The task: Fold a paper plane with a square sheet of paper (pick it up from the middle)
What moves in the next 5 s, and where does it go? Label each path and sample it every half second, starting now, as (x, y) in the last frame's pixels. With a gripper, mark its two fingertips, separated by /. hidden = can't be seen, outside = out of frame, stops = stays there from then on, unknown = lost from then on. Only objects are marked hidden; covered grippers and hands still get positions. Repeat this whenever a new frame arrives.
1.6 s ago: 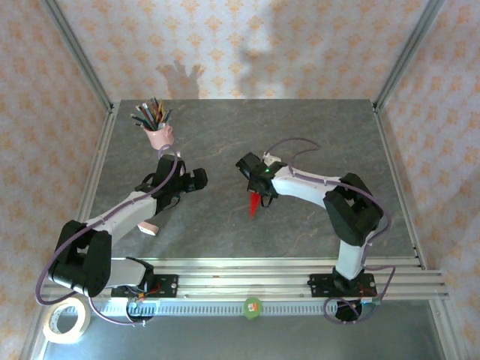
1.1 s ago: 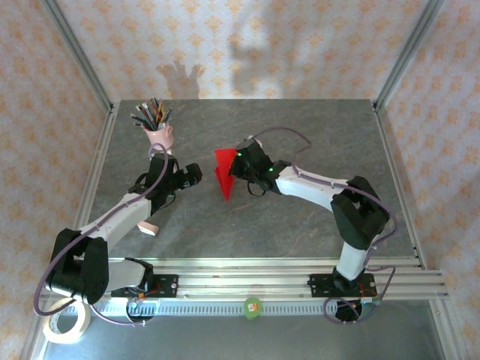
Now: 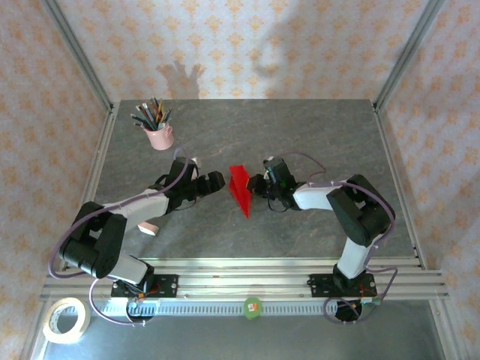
robot's left gripper: (205, 189)/(222, 181) (225, 195)/(233, 191) (232, 190)/(235, 188) (231, 179)/(231, 179) stops
robot's right gripper: (248, 185)/(250, 185) (250, 185)/(250, 185) (250, 185)/(250, 185) (257, 177)/(257, 177) (257, 182)/(258, 182) (255, 177)/(262, 181) (237, 188)/(247, 190) (232, 192)/(243, 193) (232, 192)/(245, 193) (232, 192)/(244, 192) (239, 191)/(245, 191)

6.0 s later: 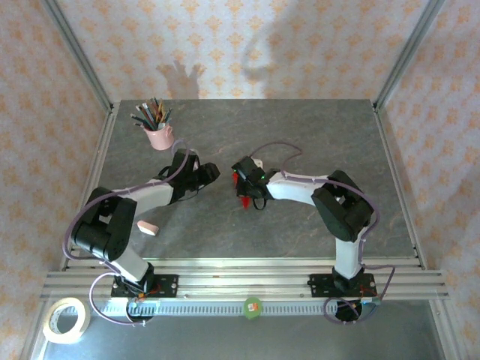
red paper plane: (242, 183) (244, 165) (246, 147) (246, 144) (247, 144) (247, 142) stops
robot's left gripper: (207, 178)/(217, 172) (183, 180)/(201, 169) (179, 184)/(199, 173) (180, 186)/(200, 175) (180, 187)/(200, 176) (180, 187)/(200, 176) (174, 169)/(195, 158) (134, 161)/(157, 145) (122, 174)/(147, 161) (132, 170)/(158, 163) (136, 169)/(162, 164)
robot's right gripper: (244, 188)/(247, 189) (249, 170)/(249, 170) (248, 148)/(249, 148) (247, 151)/(251, 151) (246, 152)/(253, 151) (246, 150)/(255, 149) (247, 141)/(258, 142) (300, 124)/(326, 134) (337, 159)/(362, 172) (334, 163)/(359, 173) (330, 161)/(356, 169)

